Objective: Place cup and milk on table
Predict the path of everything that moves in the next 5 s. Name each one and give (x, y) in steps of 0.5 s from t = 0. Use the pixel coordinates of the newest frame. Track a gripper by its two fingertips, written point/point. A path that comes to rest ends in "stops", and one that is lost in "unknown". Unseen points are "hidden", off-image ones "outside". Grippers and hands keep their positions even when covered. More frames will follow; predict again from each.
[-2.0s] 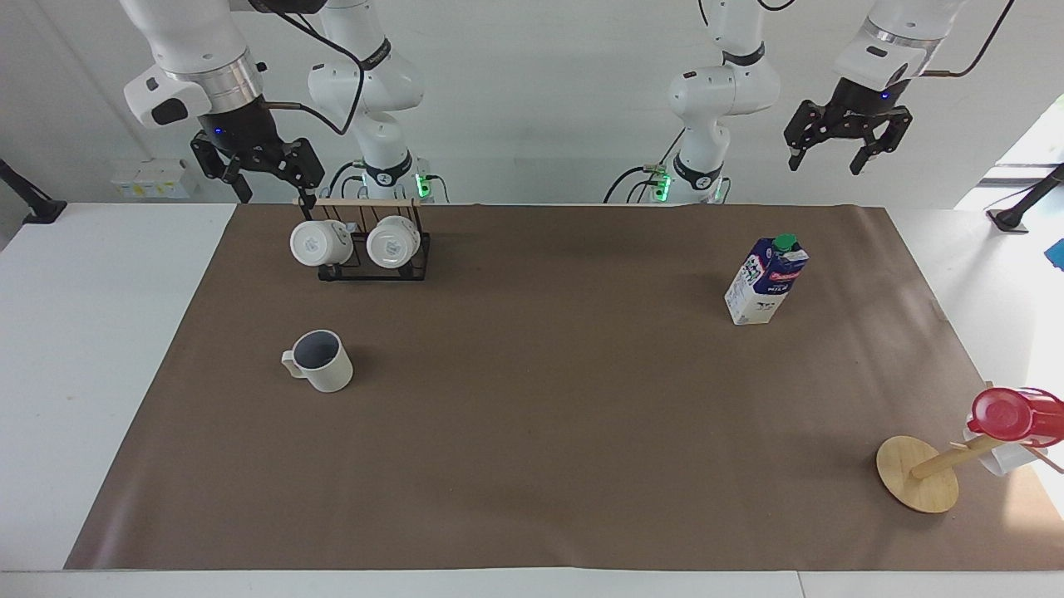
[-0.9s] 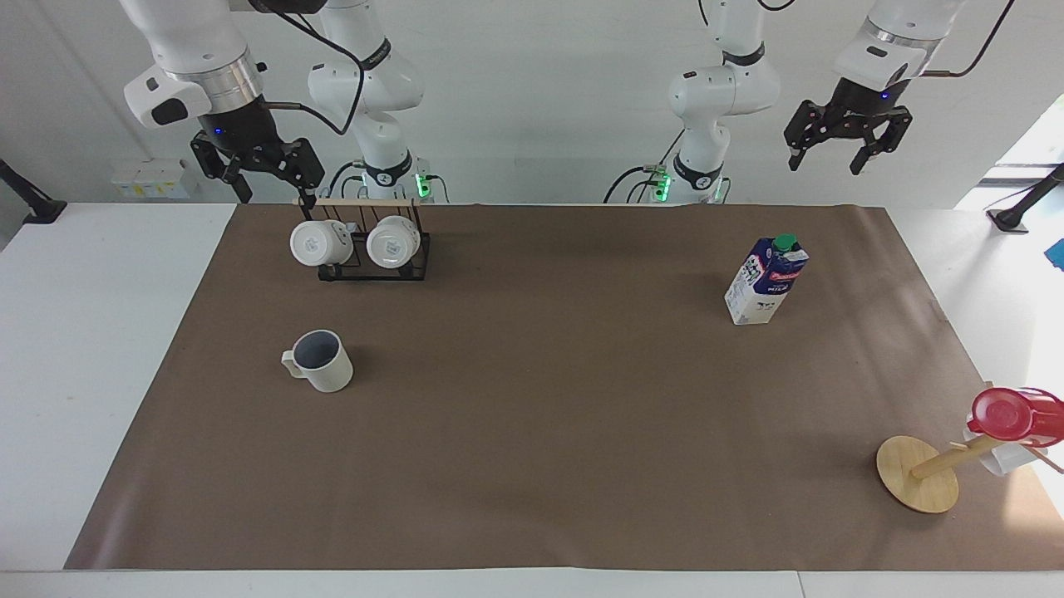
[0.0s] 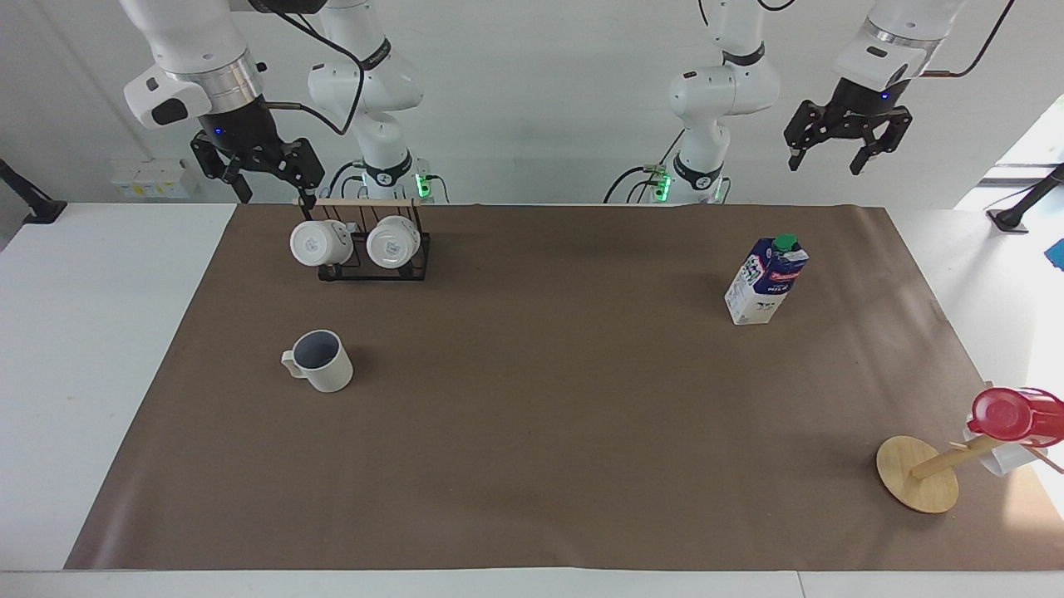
robot's right gripper: (249, 199)/(309, 205) (249, 198)/(309, 204) (249, 198)/(309, 204) (250, 198)/(309, 204) (250, 199)/(310, 205) (251, 203)/(311, 208) (258, 222)/(317, 227) (267, 250)/(325, 255) (281, 288)/(337, 292) (296, 320)/(349, 323) (302, 337)/(353, 339)

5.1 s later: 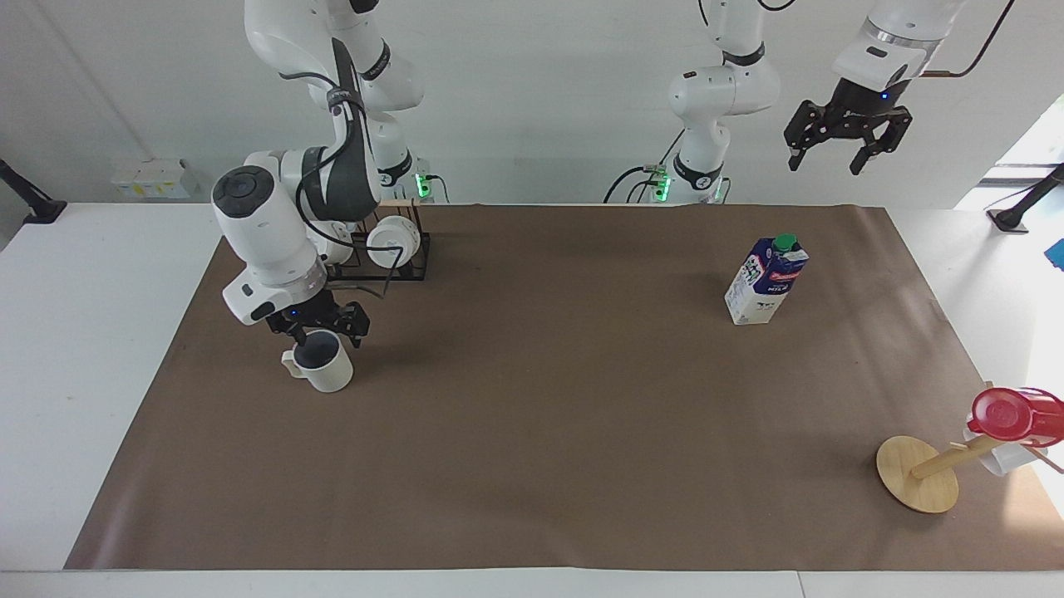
white mug with dark interior: (321, 360) (321, 360) (321, 360) (321, 359) (322, 362) (367, 356) (435, 337) (502, 309) (549, 297) (576, 296) (578, 299)
robot's left gripper: (796, 168)/(853, 171) (796, 168)/(853, 171) (796, 168)/(853, 171) (796, 168)/(853, 171) (796, 167)/(853, 170) (795, 164)/(853, 167) (794, 164)/(852, 167) (783, 192)/(838, 194) (759, 241)/(808, 243) (756, 251)/(803, 253) (757, 256)/(799, 258)
robot's right gripper: (304, 342)/(355, 344) (315, 351)/(363, 353) (324, 354)/(360, 355) (340, 356)/(342, 357) (339, 359)/(342, 359) (375, 356)/(377, 356) (464, 333)/(466, 333) (523, 299)/(526, 299) (579, 293)/(582, 293) (600, 293)/(602, 293) (602, 296)/(604, 296)

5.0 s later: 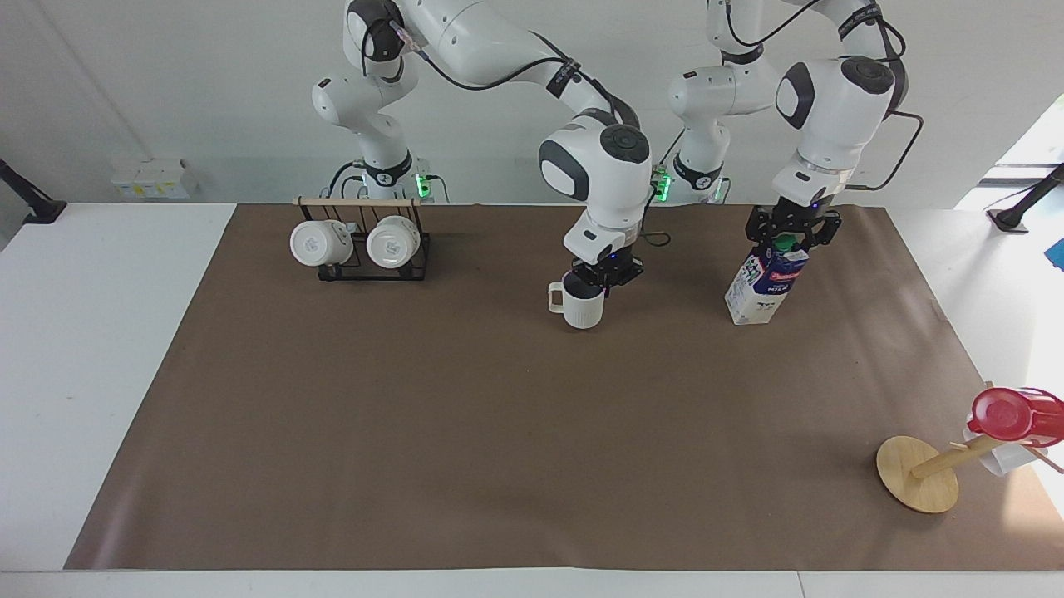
blue and white milk carton: (765, 281) (767, 279) (777, 267) (744, 254) (694, 259) (671, 281) (662, 291) stops
robot's left gripper: (757, 256)/(799, 258) (766, 258)/(793, 260) (779, 243)/(807, 244) (742, 225)/(770, 225) (692, 229)/(719, 229) (668, 262)/(694, 262) (657, 271)/(681, 271) (653, 274)/(681, 274) (645, 247)/(694, 247) (738, 194)/(796, 195) (805, 186)/(865, 187)
robot's right gripper: (602, 296)/(604, 296) (600, 299)/(604, 299) (584, 299)/(620, 299) (515, 293)/(568, 297) (401, 283)/(455, 291) (292, 254)/(347, 262) (264, 217)/(322, 227) (268, 192)/(326, 201) stops

